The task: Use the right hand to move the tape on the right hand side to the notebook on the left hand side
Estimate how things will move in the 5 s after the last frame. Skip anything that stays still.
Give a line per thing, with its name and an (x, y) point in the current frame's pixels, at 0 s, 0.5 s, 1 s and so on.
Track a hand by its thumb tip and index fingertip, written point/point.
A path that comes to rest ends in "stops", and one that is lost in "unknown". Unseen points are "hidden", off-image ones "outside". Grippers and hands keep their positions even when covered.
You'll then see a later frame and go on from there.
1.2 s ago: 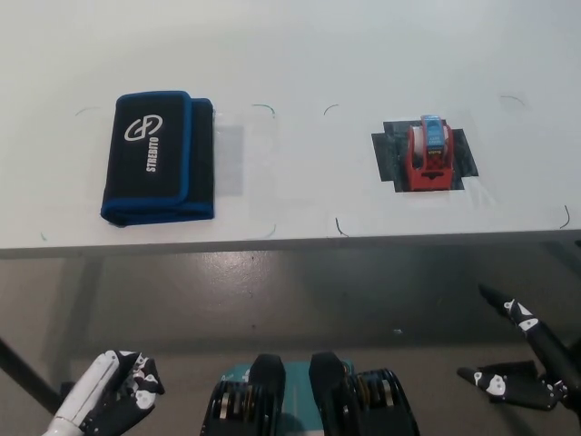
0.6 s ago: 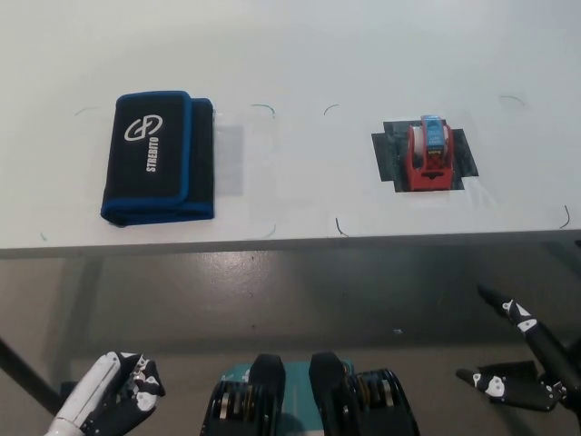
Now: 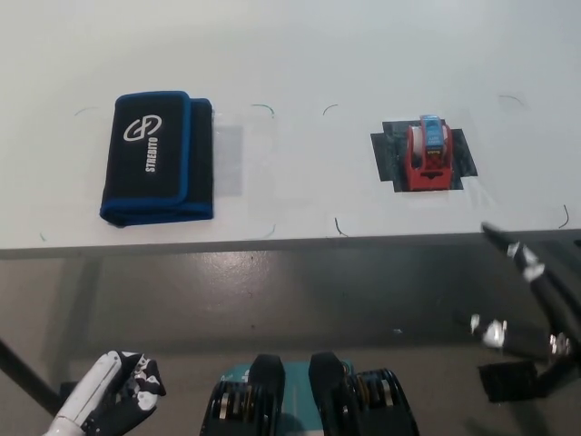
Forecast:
red tape dispenser: (429, 154) (429, 154) (429, 154) (429, 154) (429, 154) (425, 153) (414, 151) (392, 154) (330, 173) (254, 199) (237, 207)
left robot hand: (164, 393)/(153, 376) (163, 407)/(152, 390) (168, 395)/(155, 377) (168, 395)/(155, 377) (165, 392)/(153, 374) (165, 387)/(152, 369) (166, 380)/(153, 363) (167, 376)/(155, 358) (168, 372)/(156, 355) (169, 368)/(158, 351) (170, 368)/(158, 351)
right robot hand: (455, 318)/(483, 225) (451, 160)/(480, 71) (431, 77)/(461, 18) (445, 107)/(473, 63) (447, 156)/(473, 112) (438, 159)/(461, 115) (413, 156)/(438, 112) (373, 154)/(400, 114) (296, 168)/(322, 126) (217, 199)/(236, 148) (202, 211)/(215, 156)

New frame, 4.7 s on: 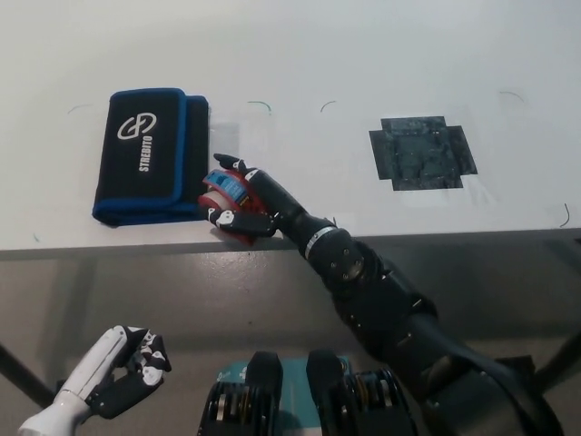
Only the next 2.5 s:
left robot hand: (170, 368)/(158, 351) (170, 368)/(158, 351) (168, 367)/(156, 350) (167, 367)/(155, 350) (166, 357)/(154, 340) (167, 359)/(155, 342)
right robot hand: (201, 210)/(214, 155) (202, 212)/(216, 157) (250, 165)/(263, 98) (311, 176)/(324, 92) (408, 262)/(425, 168) (438, 320)/(454, 233)

